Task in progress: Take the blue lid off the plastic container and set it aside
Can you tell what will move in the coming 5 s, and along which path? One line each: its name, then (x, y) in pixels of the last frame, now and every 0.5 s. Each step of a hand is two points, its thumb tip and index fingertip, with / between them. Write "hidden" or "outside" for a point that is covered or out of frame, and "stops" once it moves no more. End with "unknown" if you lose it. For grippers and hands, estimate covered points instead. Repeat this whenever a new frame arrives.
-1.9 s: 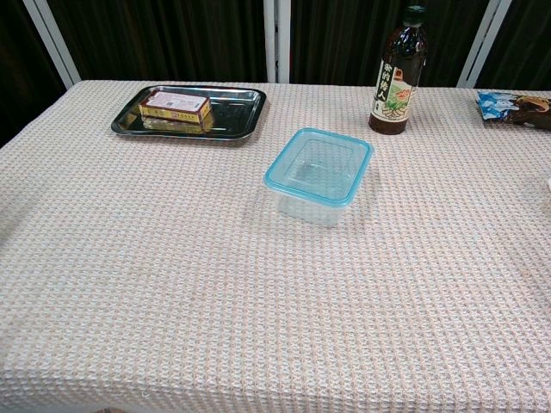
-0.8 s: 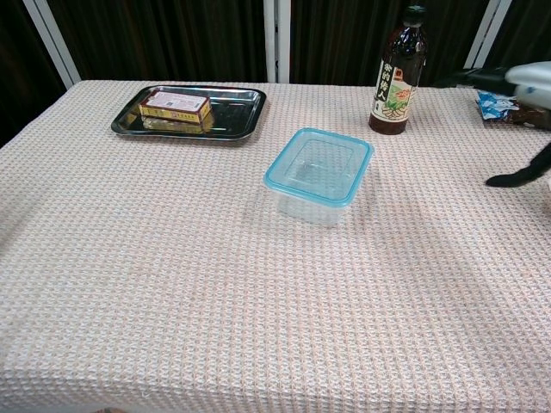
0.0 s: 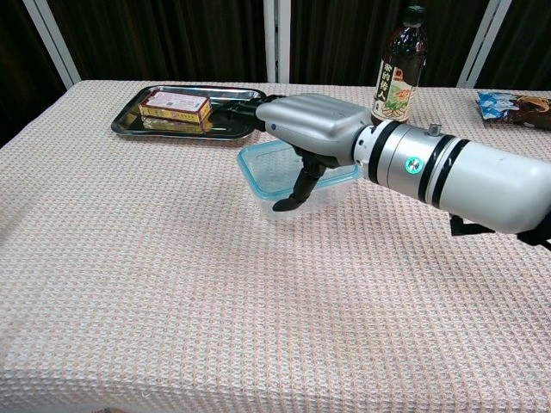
blue plastic lid: (300, 168) (300, 168) (300, 168) (311, 176) (310, 185) (305, 190) stops
clear plastic container: (300, 180) (300, 180) (300, 180) (311, 187) (309, 195) (304, 201) stops
left robot hand: outside outside outside outside outside outside (158, 219)/(238, 133) (209, 221)/(287, 142) (234, 225)/(304, 153) (243, 221)/(304, 153) (245, 227)/(303, 159)
right robot hand: (275, 208)/(213, 112) (306, 132)/(263, 89) (301, 114)/(263, 101) (349, 126)/(307, 111) (353, 143)/(307, 127) (353, 155)/(309, 120) (440, 112)/(389, 35) (485, 112)/(443, 20) (499, 119)/(461, 25) (500, 127)/(459, 33) (495, 140)/(451, 49)

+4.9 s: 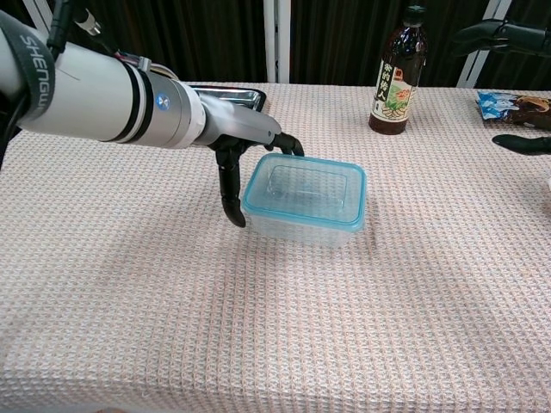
blue plastic lid: (305, 190) (312, 195) (316, 191) (293, 186) stops
clear plastic container: (304, 201) (310, 206) (314, 202) (293, 197) stops
left robot hand: (243, 225)/(301, 158) (253, 231)/(311, 162) (263, 225)/(314, 158) (246, 224)/(289, 155) (242, 224)/(282, 154) (243, 224)/(282, 154) (244, 226)/(283, 156) (242, 225)/(282, 155) (242, 225)/(282, 155) (243, 227)/(283, 157) (243, 230)/(286, 160)
right robot hand: (494, 139)/(450, 48) (497, 144)/(453, 53) (491, 152)/(447, 62) (423, 209)/(371, 101) (366, 222)/(326, 145) (335, 227)/(305, 176) (326, 232)/(294, 184) (325, 226)/(295, 176) (326, 219)/(298, 169) (329, 215)/(300, 162) (330, 217)/(299, 164)

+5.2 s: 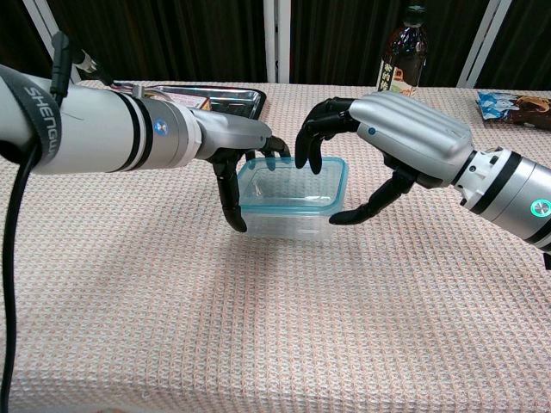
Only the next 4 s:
blue plastic lid: (291, 185) (293, 187) (291, 182) (285, 176) (279, 164) (304, 120) (372, 77) (409, 120) (417, 169)
left robot hand: (244, 231)/(287, 162) (246, 232)/(288, 163) (245, 234)/(289, 164) (239, 236)/(290, 165) (220, 225)/(274, 147) (179, 191)/(228, 110) (88, 147)/(121, 57) outside outside
right robot hand: (331, 219)/(299, 166) (332, 220)/(299, 168) (328, 204)/(301, 154) (313, 178)/(304, 165) (309, 163)/(304, 155) (338, 109)/(335, 100) (404, 64)/(402, 56) (448, 108)/(426, 28) outside

